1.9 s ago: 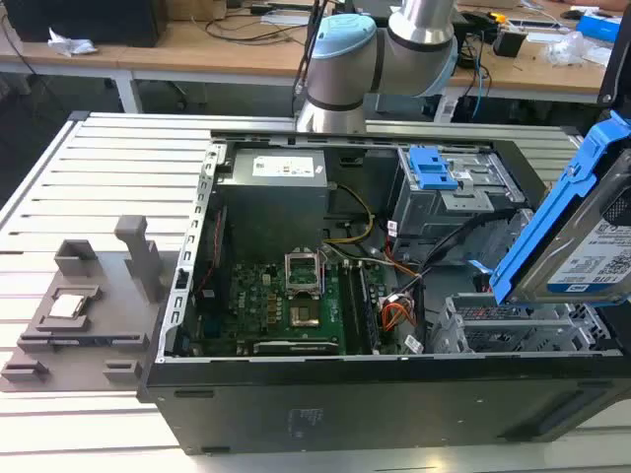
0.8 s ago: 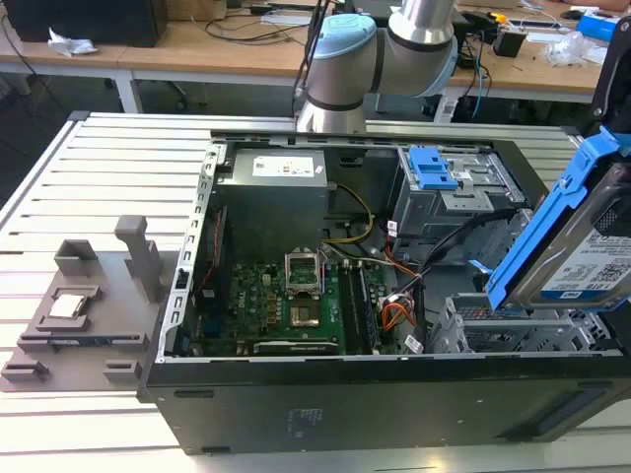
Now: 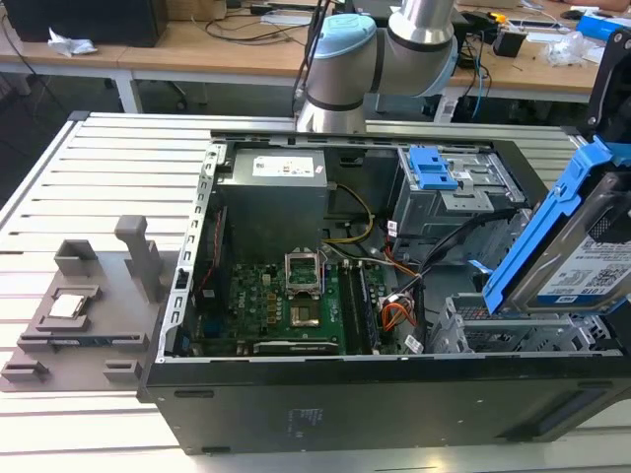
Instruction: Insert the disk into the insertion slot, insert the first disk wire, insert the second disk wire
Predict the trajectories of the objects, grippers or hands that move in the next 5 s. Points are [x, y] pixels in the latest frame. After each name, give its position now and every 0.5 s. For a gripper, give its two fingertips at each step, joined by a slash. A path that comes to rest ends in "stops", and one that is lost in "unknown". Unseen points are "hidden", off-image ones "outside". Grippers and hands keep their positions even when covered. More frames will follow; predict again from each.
hard disk in blue caddy: [598, 237] [596, 241] [593, 245] [591, 249] [588, 253] [585, 257] [583, 259] [577, 254] [567, 246] [562, 250] [556, 254]
gripper: [586, 202]/[607, 229] [582, 207]/[603, 234] [580, 210]/[600, 237] [576, 215]/[596, 242] [573, 219]/[593, 246] [571, 223]/[590, 249] [569, 224]/[588, 251] [565, 221]/[583, 247] [550, 216]/[566, 241] [543, 216]/[559, 240] [539, 221]/[554, 245]

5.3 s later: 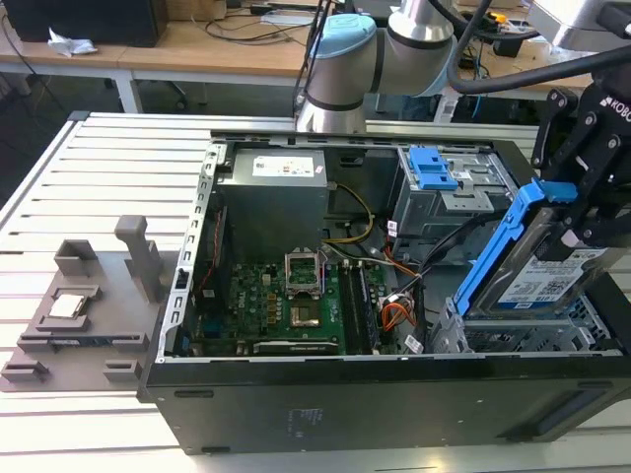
hard disk in blue caddy: [553, 256] [547, 263] [541, 269] [535, 275] [529, 282] [527, 284] [526, 286] [524, 289] [495, 330] stops
gripper: [537, 224]/[552, 248] [532, 232]/[546, 256] [528, 239]/[541, 263] [523, 246]/[536, 270] [519, 253]/[532, 276] [515, 258]/[528, 282] [514, 260]/[526, 284] [514, 260]/[526, 284] [513, 258]/[528, 286] [520, 272]/[520, 272] [519, 272]/[520, 272]

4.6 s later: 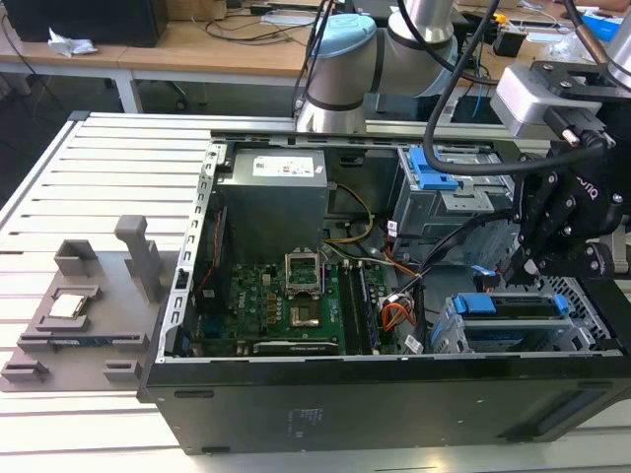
gripper: [520, 272]/[520, 272] [519, 272]/[520, 272] [521, 273]/[521, 273] [537, 268]/[538, 268] [543, 250]/[543, 250] [556, 245]/[557, 246] [560, 246]/[561, 246] [555, 240]/[566, 255] [553, 244]/[564, 259] [547, 241]/[558, 255] [548, 247]/[561, 261]

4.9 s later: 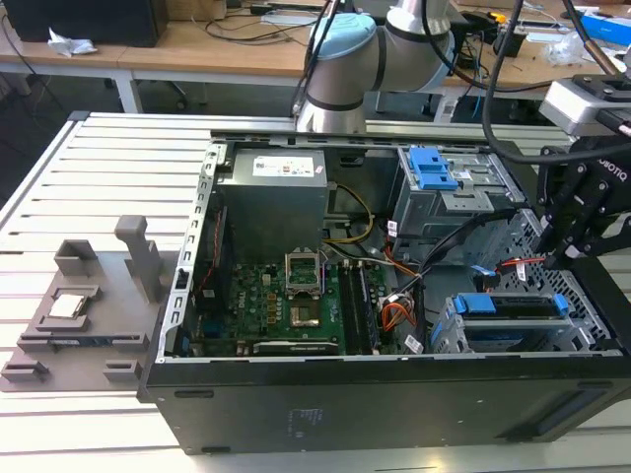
red and black power wire: [528, 262] [528, 262] [528, 262] [528, 262] [529, 261] [528, 260] [526, 266] [525, 272] [524, 275] [523, 277] [522, 279]
gripper: [546, 246]/[559, 260] [553, 248]/[566, 261] [553, 248]/[566, 262] [557, 253]/[562, 258] [558, 253]/[563, 258] [556, 250]/[561, 256] [552, 254]/[556, 259] [556, 270]/[561, 276] [558, 286]/[563, 292] stops

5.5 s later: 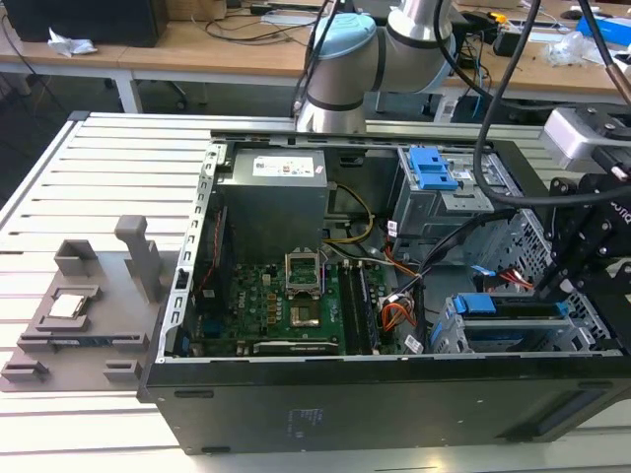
gripper: [552, 284]/[555, 290] [546, 285]/[550, 291] [543, 283]/[546, 289] [540, 283]/[543, 289] [538, 286]/[541, 291] [536, 289]/[539, 294] [534, 286]/[540, 298] [545, 270]/[552, 282] [548, 270]/[549, 270] stops

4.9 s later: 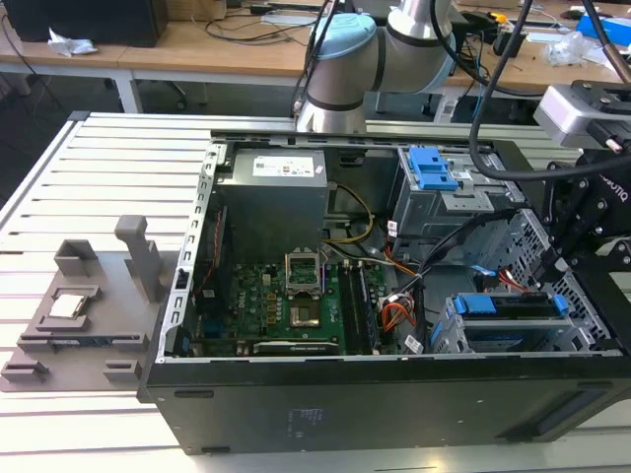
blue data wire with black plug: [485, 276] [485, 276] [485, 276] [485, 276] [485, 276] [485, 276] [485, 278] [488, 279] [492, 280] [499, 283] [503, 285]
gripper: [548, 269]/[549, 270] [542, 261]/[552, 278] [516, 257]/[525, 273] [490, 257]/[499, 272] [488, 262]/[498, 277] [489, 267]/[500, 282] [490, 269]/[500, 282] [494, 274]/[497, 277] [503, 277]/[506, 281] [510, 284]/[512, 287] [516, 283]/[518, 287]

